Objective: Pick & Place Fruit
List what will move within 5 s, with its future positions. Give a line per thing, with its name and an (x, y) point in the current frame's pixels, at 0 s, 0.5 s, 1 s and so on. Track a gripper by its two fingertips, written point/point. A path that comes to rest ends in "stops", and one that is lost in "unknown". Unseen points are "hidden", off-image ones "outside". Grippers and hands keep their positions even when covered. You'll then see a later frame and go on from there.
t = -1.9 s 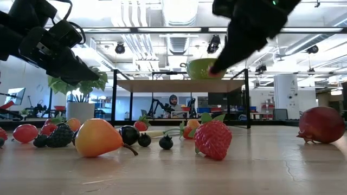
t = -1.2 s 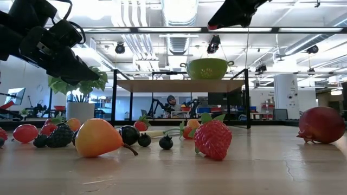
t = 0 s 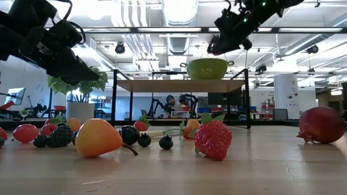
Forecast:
robot's right gripper: (214, 59)/(217, 61) (215, 68)/(218, 68) (213, 70)/(217, 71) (212, 70)/(218, 71) (214, 56)/(219, 58) (209, 27)/(211, 30) (213, 21)/(211, 26) (209, 80)/(206, 82) (208, 123)/(206, 119) (205, 137)/(205, 132) (205, 145)/(205, 139)

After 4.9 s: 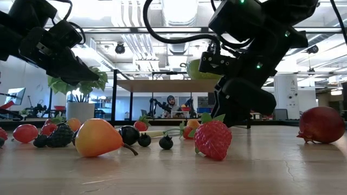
small dark berry: hidden hidden hidden hidden (200, 75) (206, 34) (213, 47) (219, 54) hidden hidden hidden
robot's right gripper: (205, 145)/(205, 139) (205, 144)/(205, 140) (206, 144)/(206, 141) (205, 142)/(205, 138) (194, 79)/(195, 79) (205, 39)/(208, 41) (213, 54)/(216, 55) (219, 63)/(223, 63) (219, 62)/(222, 63) (207, 45)/(208, 46) (206, 59)/(207, 61)

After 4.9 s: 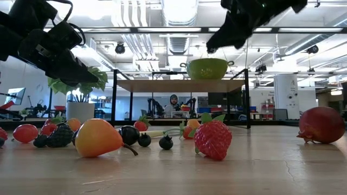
small orange fruit: (194, 126) (194, 126) (194, 126) (194, 126) (194, 126) (195, 126) (195, 100) (195, 68) (200, 35) (210, 43) (216, 53)
robot's right gripper: (207, 54)/(208, 56) (195, 92)/(198, 94) (189, 114)/(195, 114) (186, 124)/(194, 123) (187, 132)/(194, 130) (189, 131)/(193, 130) (189, 128)/(193, 128) (187, 86)/(190, 88) (199, 38)/(201, 41) (211, 51)/(214, 52) (213, 57)/(217, 59)

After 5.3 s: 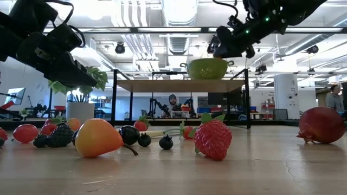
robot's right gripper: (216, 62)/(220, 64) (217, 66)/(221, 67) (216, 63)/(222, 66) (214, 36)/(218, 41) (212, 4)/(211, 11) (212, 24)/(209, 32) (206, 92)/(206, 93) (204, 124)/(205, 123) (199, 146)/(201, 143) (196, 150)/(197, 148) (200, 146)/(201, 145)

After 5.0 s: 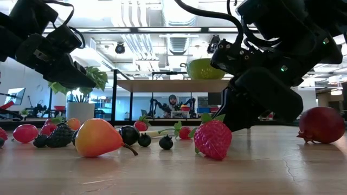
robot's right gripper: (200, 146)/(201, 145) (200, 144)/(200, 143) (199, 78)/(200, 79) (203, 50)/(204, 51) (212, 60)/(214, 60) (217, 64)/(219, 64) (217, 65)/(219, 65) (214, 61)/(220, 62) (202, 42)/(207, 46) (203, 22)/(204, 29) (219, 20)/(216, 30)

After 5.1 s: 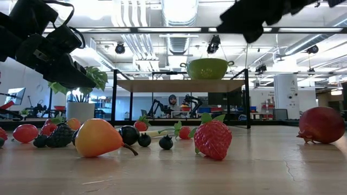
small strawberry with stem: (183, 132) (183, 132) (183, 132) (183, 132) (183, 132) (183, 132) (182, 132) (187, 107) (192, 76) hidden hidden
robot's right gripper: (219, 30)/(217, 39) (200, 92)/(199, 94) (188, 123)/(190, 122) (186, 136)/(189, 133) (183, 133)/(187, 131) (173, 149)/(178, 144) (179, 145)/(181, 142) (179, 145)/(181, 142) (189, 104)/(190, 104) (202, 49)/(203, 51) (212, 53)/(216, 54)

